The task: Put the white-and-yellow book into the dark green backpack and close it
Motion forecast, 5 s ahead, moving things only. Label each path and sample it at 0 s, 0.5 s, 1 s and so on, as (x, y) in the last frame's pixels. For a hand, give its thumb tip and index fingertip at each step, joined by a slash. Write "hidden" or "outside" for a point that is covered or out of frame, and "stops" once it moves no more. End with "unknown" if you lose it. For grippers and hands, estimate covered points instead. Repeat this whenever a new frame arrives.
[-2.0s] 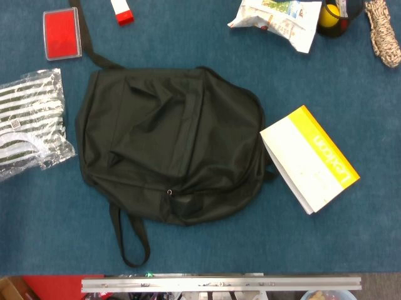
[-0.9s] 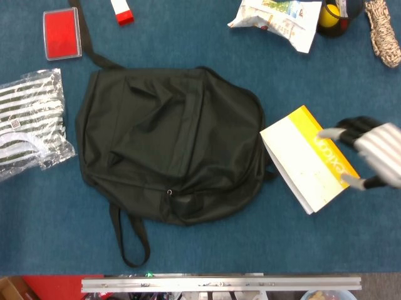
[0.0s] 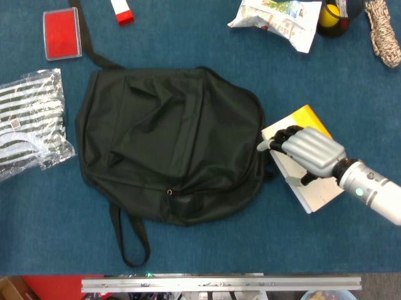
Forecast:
white-and-yellow book: (310, 157) (330, 153) (343, 149) (343, 149) (343, 149) (343, 149) (343, 149) (339, 147) (331, 139) (327, 130) (326, 126)
right robot hand: (286, 179)/(258, 149) (309, 157)/(284, 124) (338, 139)/(318, 101) (367, 175)/(333, 136) (381, 185)/(340, 141) (379, 191)/(336, 150) (370, 189)/(328, 149) (355, 189)/(311, 150) (331, 182)/(290, 142) (316, 170)/(279, 126) (333, 168)/(301, 118)

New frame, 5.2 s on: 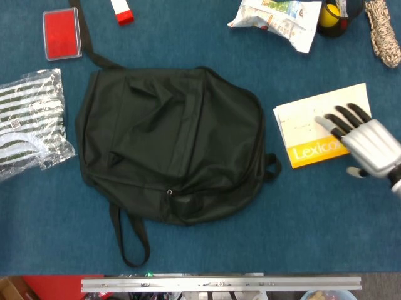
white-and-yellow book: (326, 126) (325, 126) (325, 126) (325, 126) (325, 126) (323, 123) (316, 111) (307, 98) (312, 92) (321, 87) (338, 81)
right robot hand: (348, 170)/(316, 119) (358, 166)/(326, 116) (349, 155)/(322, 111) (350, 155)/(323, 111) (352, 155)/(325, 112) (349, 149)/(324, 109) (342, 132)/(322, 107) (333, 116)/(325, 105) (337, 108)/(333, 100) (351, 95)/(347, 84) (376, 78)/(373, 65)

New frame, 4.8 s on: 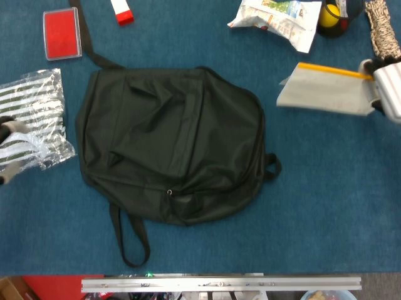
white-and-yellow book: (329, 89) (353, 69) (357, 67) (358, 67) (360, 72) (363, 74) (366, 74) (370, 74) (373, 75) (370, 75) (364, 77)
left robot hand: (19, 164)/(29, 130) (97, 172)/(122, 150) (144, 191)/(178, 174) (178, 191)/(211, 177) (192, 195)/(221, 189) (206, 196)/(230, 194) (213, 194)/(235, 193) (217, 194)/(236, 194) (219, 189)/(237, 189) (211, 173)/(225, 169) (196, 156)/(209, 151)
right robot hand: (365, 82)/(362, 71) (391, 71)/(389, 58) (400, 72)/(397, 57) (400, 72)/(398, 57) outside outside outside outside outside outside outside

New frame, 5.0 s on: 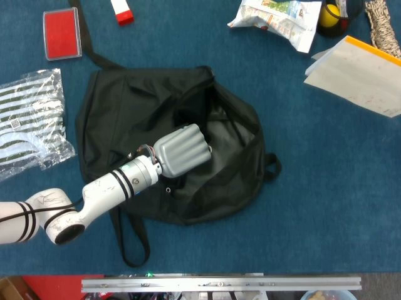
white-and-yellow book: (364, 77) (354, 79) (324, 86) (284, 93) (249, 107) (235, 115) (235, 116) (218, 115) (194, 120) (193, 122) (180, 133)
dark green backpack: (170, 145) (169, 142) (168, 136) stops
left robot hand: (196, 156)/(209, 151) (183, 145)/(196, 139) (165, 136)/(177, 130) (162, 139)/(174, 133) (162, 139)/(174, 133) (162, 140)/(173, 134) (164, 142)/(176, 137) (169, 146)/(181, 141) stops
right robot hand: outside outside (370, 79)/(363, 69) (329, 87)/(323, 77) (293, 103)/(287, 94) (276, 112)/(271, 104) (274, 111)/(269, 104) (256, 111)/(252, 104) (233, 117)/(229, 110) (230, 119)/(227, 113) (215, 132)/(211, 125)

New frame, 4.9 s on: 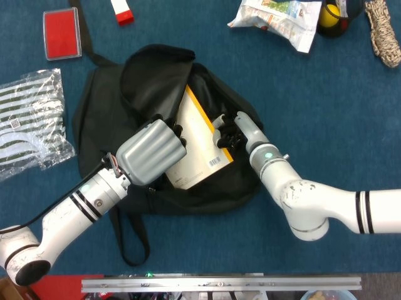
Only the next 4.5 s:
white-and-yellow book: (182, 132) (172, 137) (178, 131) (179, 130) (179, 131) (179, 131) hidden hidden hidden hidden
left robot hand: (170, 148)/(183, 142) (167, 147)/(180, 142) (166, 146)/(178, 141) (168, 149)/(181, 143) (173, 155)/(192, 143) (170, 159)/(199, 136) (180, 178)/(220, 150) (142, 147)/(172, 110) (60, 127)/(78, 78) outside
right robot hand: (217, 131)/(213, 124) (207, 135)/(204, 127) (222, 131)/(216, 106) (267, 113)/(260, 79) (323, 96)/(318, 58) (362, 86)/(360, 46) (370, 85)/(368, 44) (380, 94)/(374, 55) outside outside

